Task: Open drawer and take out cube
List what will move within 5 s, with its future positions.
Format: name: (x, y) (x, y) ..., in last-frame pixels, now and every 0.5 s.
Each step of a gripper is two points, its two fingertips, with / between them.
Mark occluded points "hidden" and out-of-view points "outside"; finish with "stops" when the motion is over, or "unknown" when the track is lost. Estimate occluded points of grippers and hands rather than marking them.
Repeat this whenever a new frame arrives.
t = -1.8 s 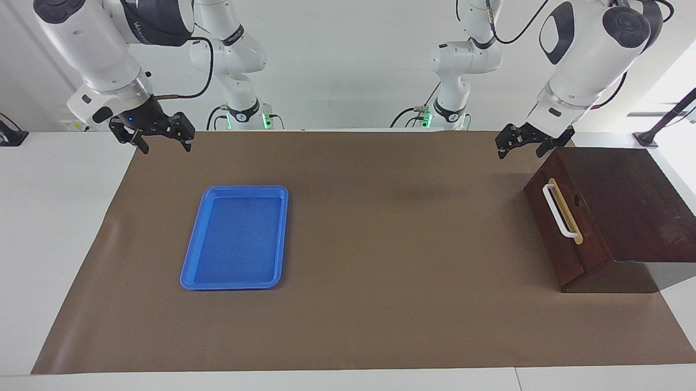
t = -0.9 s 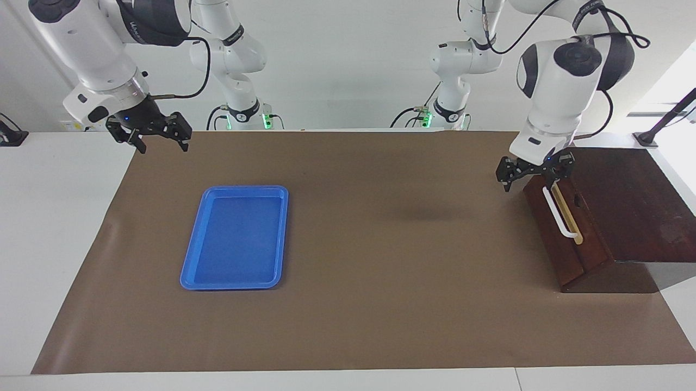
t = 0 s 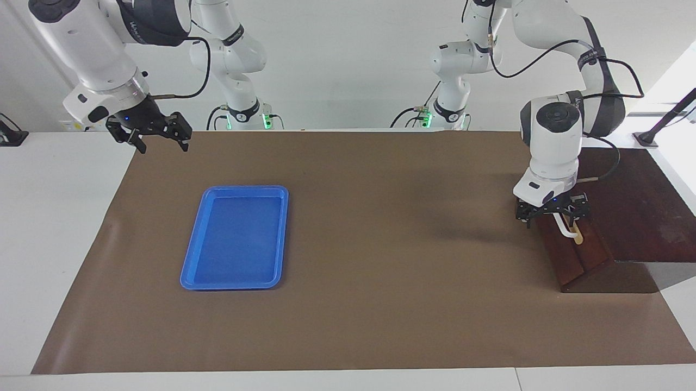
wooden drawer with white handle: (594, 214) (594, 214) (581, 214) (553, 214) (546, 214) stops
yellow cube: hidden hidden (571, 206) (543, 206) (535, 206) (535, 206) (535, 206) (534, 206) (534, 206) (532, 203) (484, 197)
robot's left gripper: (531, 226)/(569, 223) (530, 226)/(566, 224) (501, 229)/(536, 227) (473, 229)/(507, 227) (484, 216)/(518, 208) (541, 221)/(553, 198) (548, 215)/(549, 189) (547, 215)/(539, 189) (540, 212)/(533, 197) (554, 208)/(546, 191) (477, 210)/(470, 193)
robot's right gripper: (145, 151)/(184, 149) (141, 150)/(180, 149) (145, 151)/(184, 149) (146, 151)/(185, 149) (146, 151)/(185, 149) (146, 150)/(185, 149) (164, 147)/(199, 150) (214, 137)/(241, 149) (261, 144)/(278, 162) (321, 157)/(334, 179) (336, 160)/(346, 183)

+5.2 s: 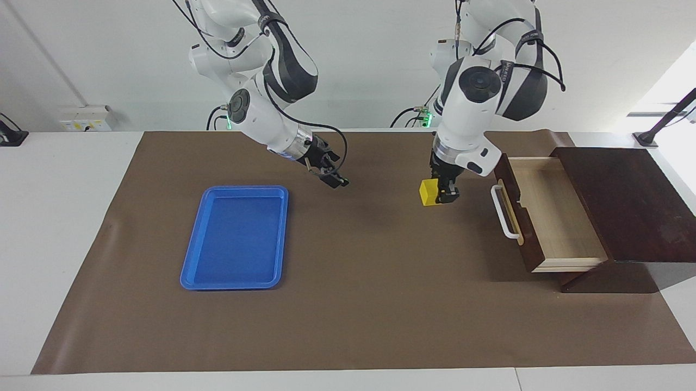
yellow cube: (431, 192) (410, 183) (367, 175) (361, 173) (361, 172) (359, 171) stops
robot's left gripper: (442, 202)/(437, 186) (391, 183)/(386, 168) (370, 183)/(364, 170) (368, 180)/(362, 167) stops
robot's right gripper: (338, 161)/(346, 184) (340, 165)/(346, 189) (345, 165)/(347, 190) (348, 160)/(353, 183) (347, 161)/(353, 183) (345, 163)/(350, 185) (349, 160)/(355, 182) (352, 158)/(358, 180) (352, 160)/(358, 180) (355, 167)/(358, 180) (356, 167)/(359, 180)

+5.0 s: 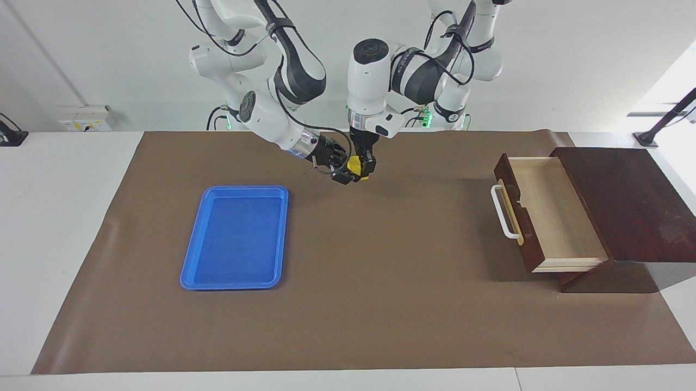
wooden drawer with white handle: (546, 214) (546, 214) (546, 214) (546, 214) (557, 214) (585, 214) (592, 214) stops
yellow cube: (356, 167) (357, 168) (333, 185) (286, 213) (264, 237) (257, 247) (258, 249) stops
robot's left gripper: (364, 177)/(359, 163) (377, 183)/(369, 159) (456, 211)/(441, 185) (514, 222)/(496, 196) (548, 223)/(531, 197) (572, 220)/(556, 194) (576, 219)/(562, 193) (558, 201)/(562, 174) (505, 159)/(532, 146) (492, 157)/(523, 149) (490, 157)/(521, 149)
robot's right gripper: (356, 167)/(359, 180) (355, 169)/(358, 182) (337, 182)/(337, 197) (287, 212)/(283, 227) (254, 241)/(250, 258) (257, 245)/(255, 261) (258, 247)/(256, 262) (261, 247)/(259, 263) (263, 242)/(260, 266) (262, 242)/(259, 268) (254, 227)/(254, 253)

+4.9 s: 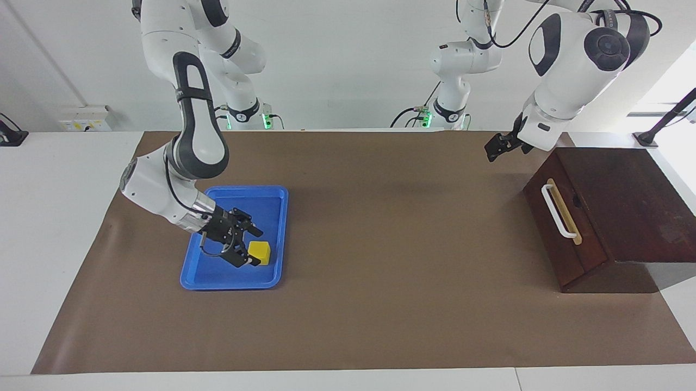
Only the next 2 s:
robot's left gripper: (491, 158)/(522, 150) (491, 156)/(523, 149) (498, 154)/(530, 147) (504, 149)/(536, 142) (505, 149)/(537, 142)
robot's right gripper: (259, 233)/(258, 259) (236, 199)/(244, 221) (199, 167)/(227, 175) (158, 150)/(199, 145) (154, 148)/(195, 143)

